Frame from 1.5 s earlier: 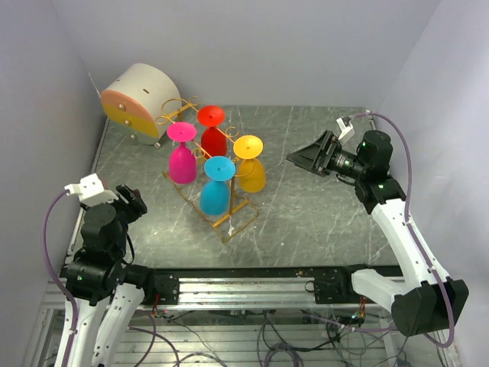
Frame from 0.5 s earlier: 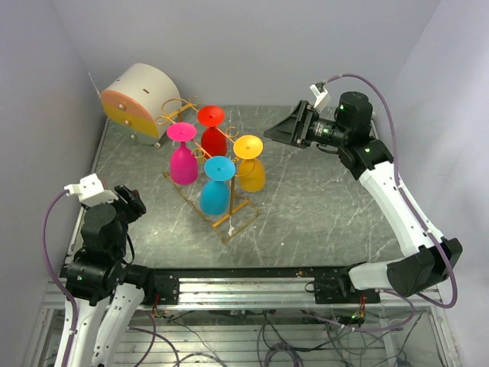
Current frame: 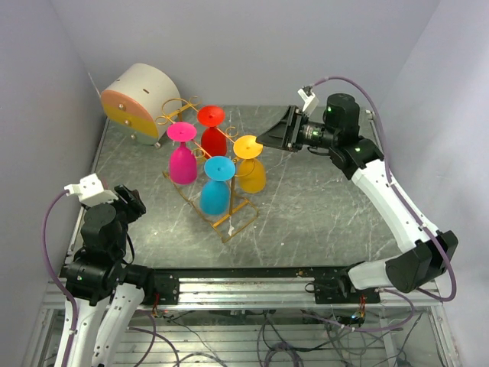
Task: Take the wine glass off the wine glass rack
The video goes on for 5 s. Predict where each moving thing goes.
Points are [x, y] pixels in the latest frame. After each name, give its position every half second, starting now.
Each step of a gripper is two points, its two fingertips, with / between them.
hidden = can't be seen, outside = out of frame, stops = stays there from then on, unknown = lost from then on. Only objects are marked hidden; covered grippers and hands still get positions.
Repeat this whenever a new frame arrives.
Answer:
yellow wine glass: [250, 164] [250, 161] [249, 158] [253, 155] [261, 149] [275, 133] [296, 115] [278, 115] [237, 113] [233, 116] [221, 125]
robot's left gripper: [118, 197]/[135, 190] [118, 197]/[135, 190] [118, 197]/[135, 190] [118, 197]/[135, 190] [118, 197]/[135, 190] [118, 197]/[136, 189] [161, 153]/[177, 149] [195, 158]/[197, 146] [196, 159]/[194, 143] [195, 162]/[193, 146] [195, 163]/[193, 149]
robot's right gripper: [256, 139]/[263, 142] [253, 143]/[257, 145] [255, 142]/[256, 142] [258, 138]/[259, 138] [269, 131]/[269, 132] [278, 118]/[279, 119] [289, 137]/[290, 136] [271, 128]/[273, 126] [220, 162]/[221, 160] [214, 167]/[215, 166] [204, 176]/[205, 175]

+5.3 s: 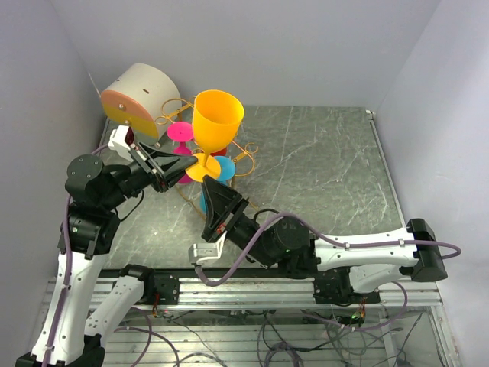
yellow wine glass: [214, 130] [214, 138] [220, 144] [216, 152] [210, 158] [207, 160] [210, 152] [222, 130] [255, 102] [322, 89] [314, 149]
robot's left gripper: [196, 159]/[196, 158] [197, 158]/[197, 158] [194, 152]/[194, 152] [179, 156]/[179, 156] [164, 157]/[164, 157] [162, 158]/[162, 158] [164, 156]/[164, 156] [163, 154]/[163, 154] [148, 158]/[157, 155] [135, 180]/[146, 177] [143, 197]/[153, 194]
robot's right gripper: [201, 179]/[202, 178] [233, 193]/[246, 181] [270, 179]/[291, 164] [279, 102]/[295, 98] [273, 132]/[284, 120] [245, 144]/[250, 133] [236, 151]/[240, 140] [224, 141]/[225, 140] [283, 85]/[285, 85] [340, 96]/[342, 97] [327, 154]/[329, 154]

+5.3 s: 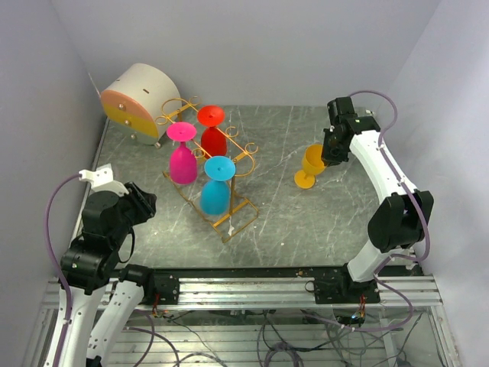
robot's left gripper: [144, 198]/[153, 195] [143, 199]/[153, 195] [143, 199]/[153, 195] [145, 198]/[154, 194] [170, 154]/[178, 147] [193, 155]/[198, 146] [195, 163]/[200, 155] [200, 167]/[204, 160] [208, 167]/[211, 161] [209, 164]/[210, 164] [207, 163]/[207, 163]
robot's right gripper: [326, 164]/[328, 164] [326, 166]/[328, 167] [323, 155]/[336, 158] [283, 128]/[295, 129] [285, 146]/[297, 146] [293, 150]/[305, 150] stops

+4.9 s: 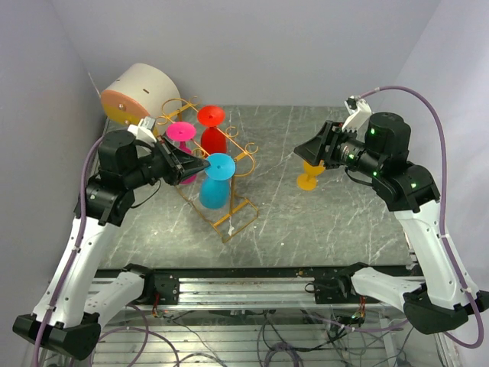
blue wine glass: [216, 181] [211, 183] [203, 177] [205, 152] [213, 124] [212, 116] [213, 118] [219, 115] [255, 78] [350, 41] [381, 146]
robot's left gripper: [208, 163]/[208, 163] [202, 166]/[202, 166] [193, 162]/[193, 162] [179, 143]/[179, 143] [175, 116]/[175, 116] [167, 118]/[167, 118] [169, 119]/[169, 119] [169, 118]/[169, 118] [159, 134]/[159, 132] [145, 166]/[153, 163] [149, 187]/[158, 183]
robot's right gripper: [296, 149]/[308, 149] [296, 148]/[308, 148] [296, 148]/[308, 148] [289, 140]/[298, 138] [271, 136]/[269, 127] [274, 133]/[264, 118] [267, 128]/[253, 112] [249, 126]/[247, 124] [277, 93]/[277, 90] [347, 56]/[349, 57] [371, 142]/[373, 143]

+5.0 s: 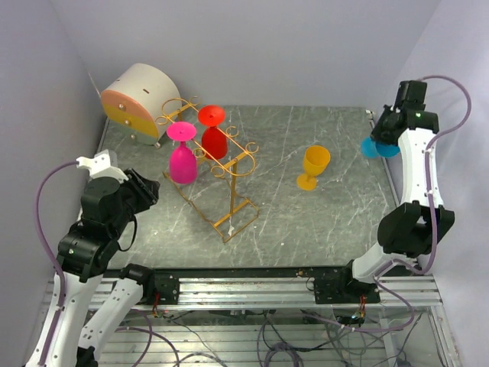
blue wine glass: [382, 145] [361, 159] [347, 162] [341, 163] [336, 161] stops
robot's left gripper: [148, 186]/[157, 182] [146, 195]/[156, 191] [145, 196]/[155, 193] [145, 196]/[154, 193] [143, 196]/[153, 192] [138, 163]/[151, 155] [167, 139]/[175, 130] [163, 148]/[168, 138] [161, 139]/[164, 130] [166, 136]/[170, 128] [170, 130]/[171, 128]
robot's right gripper: [374, 139]/[376, 140] [348, 152]/[350, 153] [338, 157]/[339, 158] [334, 158]/[338, 159] [333, 136]/[340, 137] [324, 131]/[337, 134] [322, 136]/[335, 138] stops

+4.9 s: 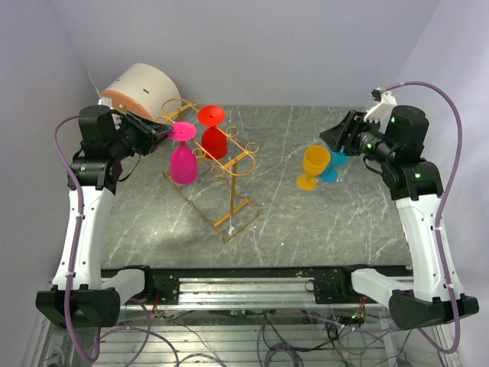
pink wine glass: [183, 155] [181, 154] [179, 156] [177, 159] [174, 162] [171, 164] [167, 166] [168, 165] [167, 161] [150, 151] [143, 131]
red wine glass: [213, 134] [213, 134] [212, 134] [210, 135] [207, 136] stops
robot's left gripper: [169, 131]/[170, 128] [171, 129]/[171, 129] [169, 131]/[169, 131] [162, 132]/[162, 132] [162, 138]/[162, 138] [160, 141]/[160, 141] [156, 144]/[156, 144] [153, 145]/[153, 145] [150, 142]/[150, 142] [134, 129]/[134, 129] [115, 127]/[115, 127]

